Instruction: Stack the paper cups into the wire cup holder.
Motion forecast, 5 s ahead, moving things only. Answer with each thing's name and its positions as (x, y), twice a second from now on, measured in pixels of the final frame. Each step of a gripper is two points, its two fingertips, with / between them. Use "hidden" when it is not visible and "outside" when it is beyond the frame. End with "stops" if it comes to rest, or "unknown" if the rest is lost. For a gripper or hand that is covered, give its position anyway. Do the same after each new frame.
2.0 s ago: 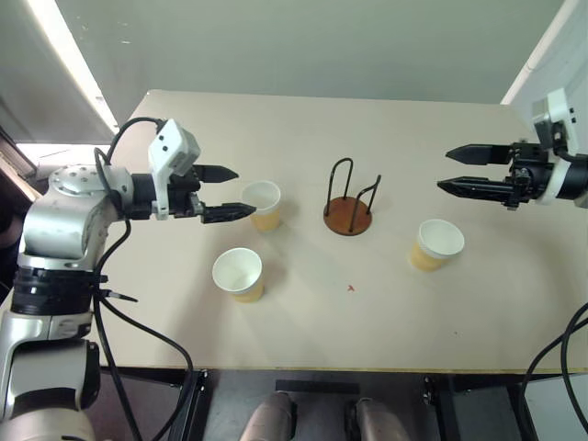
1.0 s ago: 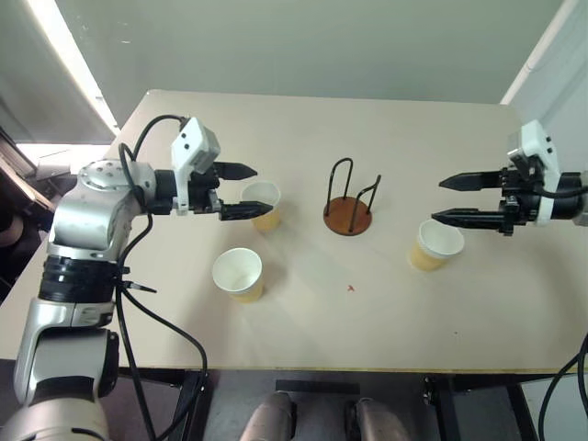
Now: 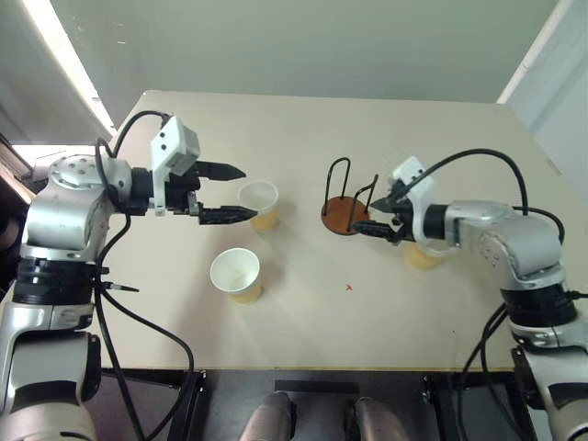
wire cup holder with wooden base: (350, 201) (350, 201) (348, 211) (344, 228) (348, 255) (356, 278) stops
yellow paper cup: (238, 275) (238, 275) (238, 275) (238, 275) (238, 275) (238, 275) (238, 275) (238, 275) (238, 275) (243, 268) (269, 232)
left gripper: (246, 175)/(258, 213) (245, 175)/(257, 212) (243, 187)/(251, 226) (245, 208)/(246, 250) (249, 224)/(243, 270) (254, 232)/(246, 281) (255, 241)/(246, 290) (243, 247)/(232, 300) (233, 274)/(216, 324) (243, 271)/(230, 310) (266, 236)/(265, 262)
right gripper: (369, 205)/(350, 226) (355, 196)/(335, 213) (352, 212)/(338, 222) (355, 232)/(349, 239) (364, 257)/(362, 268) (378, 281)/(378, 300) (394, 264)/(397, 305) (405, 200)/(406, 239) (397, 189)/(401, 228) (393, 187)/(397, 226) (401, 189)/(409, 231)

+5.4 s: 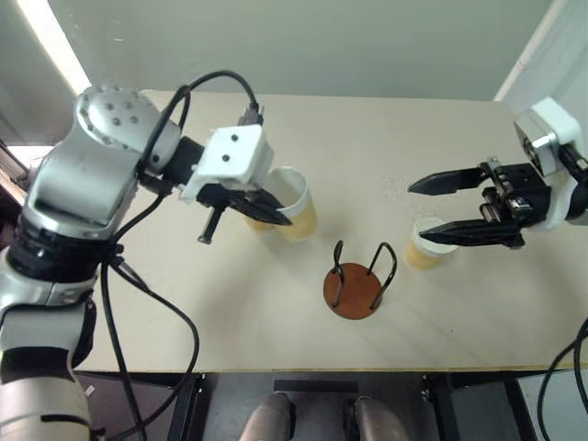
yellow paper cup: (289, 203) (335, 201) (372, 205) (376, 222) (364, 228) (362, 238) (357, 261) (356, 266) stops
yellow paper cup: (435, 244) (435, 244) (435, 244) (435, 244) (435, 244) (435, 244) (435, 244) (435, 244) (435, 244) (438, 236) (410, 176)
left gripper: (284, 208)/(292, 224) (329, 204)/(334, 222) (366, 208)/(367, 227) (370, 225)/(371, 243) (358, 231)/(360, 249) (359, 238)/(353, 254) (381, 215)/(361, 256) (314, 174)/(306, 225) (280, 170)/(282, 219) (265, 173)/(268, 222) (261, 186)/(260, 234)
right gripper: (407, 190)/(419, 234) (433, 195)/(441, 240) (455, 196)/(459, 242) (459, 191)/(462, 238) (452, 189)/(454, 235) (449, 182)/(451, 228) (443, 188)/(441, 229) (433, 213)/(427, 250) (432, 233)/(431, 261) (442, 239)/(435, 252) (423, 184)/(410, 201)

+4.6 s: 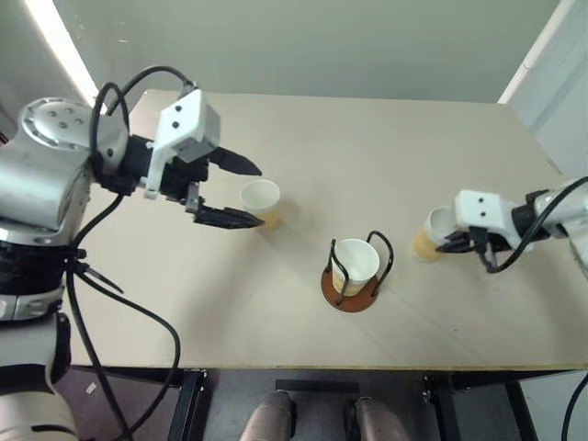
yellow paper cup: (439, 233) (402, 184) (370, 221) (365, 241) (356, 262) stops
yellow paper cup: (261, 205) (261, 205) (261, 205) (261, 205) (261, 205) (261, 205) (261, 205) (260, 204) (266, 196) (306, 185) (345, 189)
left gripper: (262, 174)/(266, 222) (262, 189)/(260, 237) (268, 200)/(262, 248) (270, 197)/(263, 245) (264, 194)/(258, 242) (241, 187)/(241, 231) (247, 195)/(247, 234) (257, 199)/(258, 230) (268, 205)/(273, 214) (304, 192)/(310, 206) (337, 192)/(345, 213)
right gripper: (444, 239)/(435, 250) (414, 192)/(403, 210) (380, 231)/(375, 247) (375, 246)/(375, 264) (365, 223)/(376, 252) (380, 126)/(377, 165) (383, 135)/(381, 173) (384, 144)/(381, 183) (391, 152)/(389, 189) (418, 167)/(420, 205) (433, 164)/(435, 204)

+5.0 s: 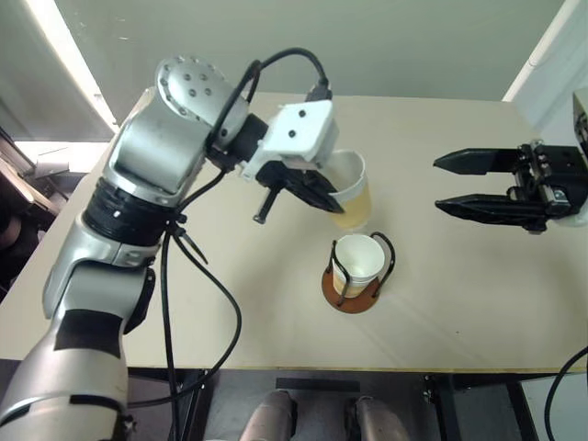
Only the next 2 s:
yellow paper cup: (345, 189) (353, 216) (364, 229) (362, 251) (361, 255)
left gripper: (337, 192)/(345, 213) (346, 217)/(351, 238) (357, 229)/(361, 248) (381, 207)/(363, 250) (287, 155)/(307, 184)
right gripper: (433, 164)/(435, 204) (447, 161)/(447, 199) (460, 163)/(458, 203) (454, 165)/(450, 205) (435, 160)/(423, 181)

